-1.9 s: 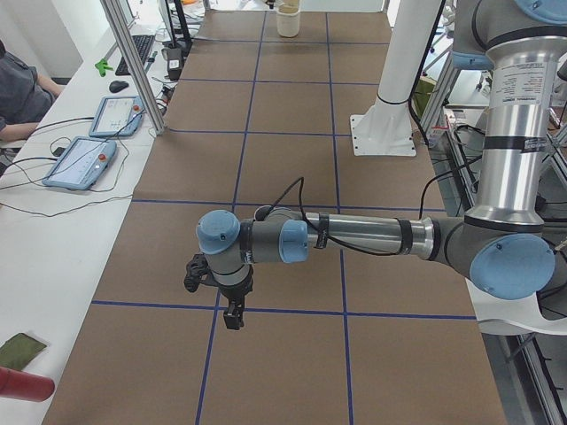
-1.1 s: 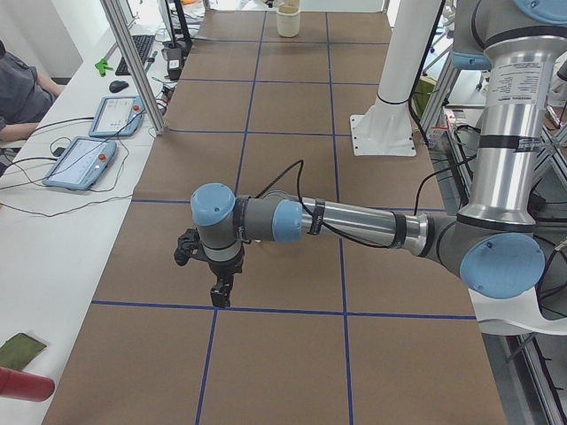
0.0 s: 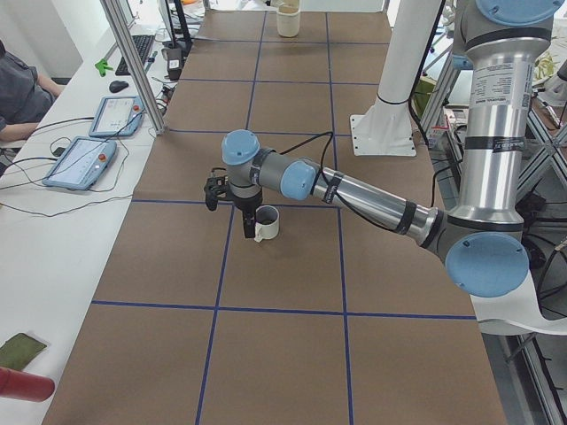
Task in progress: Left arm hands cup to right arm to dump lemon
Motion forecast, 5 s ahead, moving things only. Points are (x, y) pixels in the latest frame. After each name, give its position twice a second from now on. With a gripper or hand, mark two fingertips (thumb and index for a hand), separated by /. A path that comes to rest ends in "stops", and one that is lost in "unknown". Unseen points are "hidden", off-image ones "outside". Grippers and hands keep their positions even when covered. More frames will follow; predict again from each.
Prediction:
white cup with handle: (266, 223) (266, 223) (266, 223) (266, 223) (266, 222) (266, 222) (260, 207) (248, 179) (238, 160) (229, 141) (223, 121)
robot's left gripper: (250, 236)/(251, 210) (267, 234)/(264, 211) (267, 234)/(264, 212) (262, 236)/(260, 215) (267, 236)/(264, 216) (268, 231)/(267, 224) (268, 218)/(268, 217) (250, 184)/(250, 183) (239, 160)/(239, 159) (228, 144)/(228, 143) (224, 122)/(224, 122)
robot's right gripper: (269, 6)/outside (267, 6)/(269, 0) (266, 6)/outside (266, 6)/outside (266, 6)/outside (266, 6)/outside (260, 1)/outside (248, 2)/outside (244, 32)/(245, 25) (249, 63)/(245, 57) (256, 73)/(247, 67)

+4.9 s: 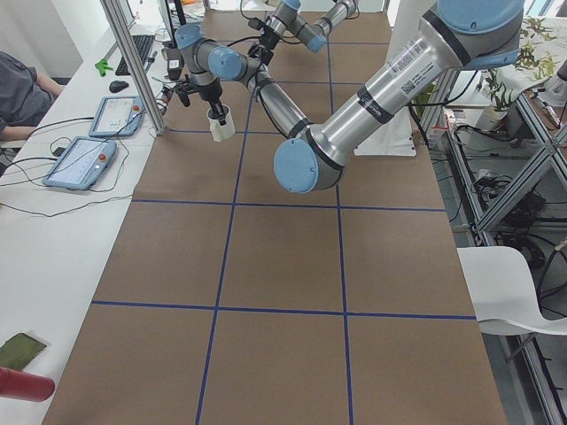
white cup with handle: (221, 123) (230, 111) (239, 99) (247, 91) (254, 88) (258, 86) (261, 84) stops
human hand on the left: (36, 127)/(38, 132) (36, 127)/(38, 132) (36, 127)/(38, 132) (36, 127)/(38, 132) (36, 127)/(38, 132) (33, 129)/(35, 134) (29, 131)/(32, 136) (25, 132)/(29, 137) (23, 130)/(26, 136) stops
human hand on the right: outside outside outside outside outside outside outside (24, 111)/(16, 115) (21, 116)/(15, 122) (19, 121)/(15, 129) (21, 122)/(17, 131)
robot's left gripper: (224, 124)/(223, 124) (231, 108)/(231, 108) (241, 96)/(240, 95) (248, 94)/(247, 93) (254, 90)/(254, 89) (258, 86)/(258, 86) (262, 85)/(262, 84) (264, 83)/(264, 82) (264, 84)/(264, 83) (263, 90)/(261, 77) (259, 91)/(255, 73)
robot's right gripper: (255, 73)/(246, 67) (263, 79)/(251, 71) (269, 85)/(255, 77) (269, 85)/(256, 77) (270, 86)/(256, 78) stops

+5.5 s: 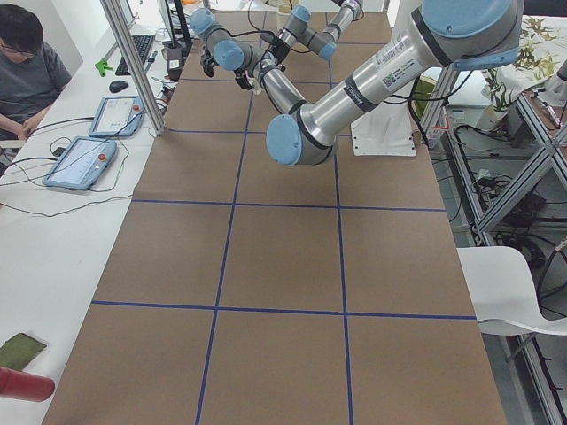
white cup with handle: (261, 79) (255, 50) (248, 21) (251, 8) (263, 8) (274, 8) (276, 6) (278, 4) (281, 2) (282, 1) hidden
human hand on the left: (22, 128)/(25, 136) (21, 105)/(25, 112) (20, 81)/(25, 88) (19, 70)/(25, 76) stops
human hand on the right: (24, 123)/(20, 132) (21, 102)/(17, 106) (19, 80)/(14, 80) (18, 70)/(12, 69) stops
robot's left gripper: (250, 89)/(246, 71) (246, 90)/(242, 72) (245, 92)/(241, 73) (243, 94)/(238, 75) (244, 96)/(240, 77) stops
robot's right gripper: (266, 85)/(255, 77) (255, 66)/(247, 56) (248, 30)/(243, 20) (257, 12)/(253, 2) (270, 13)/(268, 7) (276, 13)/(275, 10) (280, 10)/(279, 11) (284, 5)/(284, 10) outside/(284, 7) outside/(282, 3) outside/(283, 3)

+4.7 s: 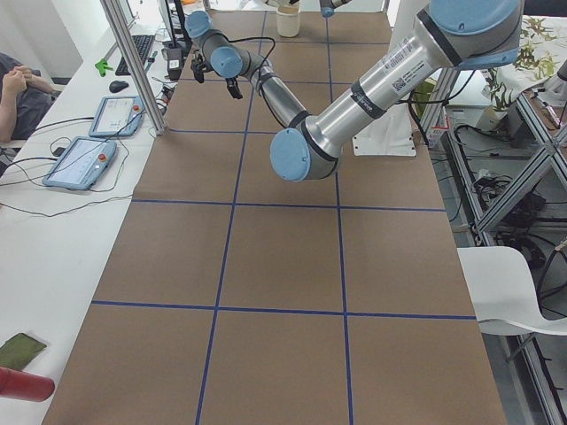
human hand on the right: (18, 70)/(12, 69) (19, 71)/(14, 69) (20, 71)/(15, 69) (21, 72)/(16, 69) (21, 71)/(16, 69) (20, 71)/(15, 69) (21, 69)/(16, 66) (23, 67)/(18, 62) (32, 61)/(30, 56) (47, 54)/(49, 49) (62, 46)/(67, 43)
robot's right gripper: outside/(282, 2) outside/(284, 2) outside outside outside outside outside outside stops

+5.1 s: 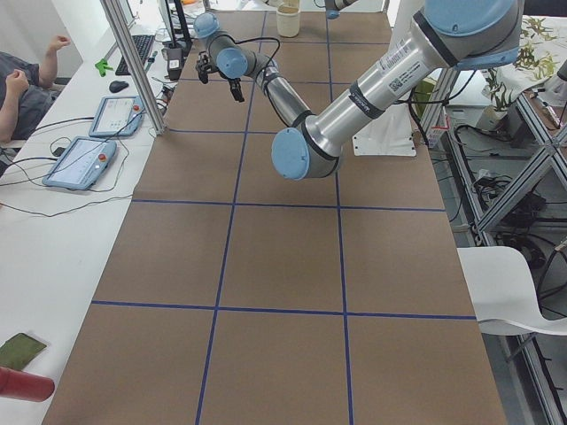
white cup with handle: hidden hidden hidden hidden (285, 1) (284, 1) (271, 1) (252, 3) (239, 15) (239, 31) (242, 48)
human hand on the right: (64, 45)/(70, 42) (69, 43)/(75, 37) (63, 46)/(66, 41) (36, 60)/(34, 58) (21, 68)/(16, 68) stops
robot's right gripper: outside outside outside outside outside/(290, 0) outside/(286, 3) outside/(270, 1) (255, 4)/(254, 4) (244, 23)/(241, 17) (242, 44)/(236, 33) (249, 63)/(242, 50)

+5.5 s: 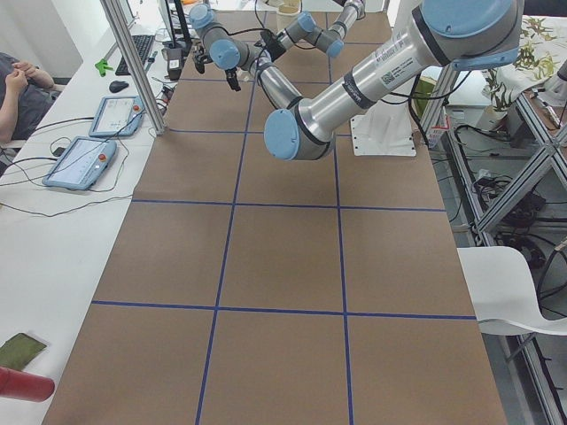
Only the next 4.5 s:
robot's left gripper: (238, 91)/(235, 73) (238, 92)/(235, 73) (240, 95)/(237, 75) (241, 97)/(236, 76) (254, 92)/(249, 72) (257, 87)/(253, 72) (257, 85)/(254, 75) stops

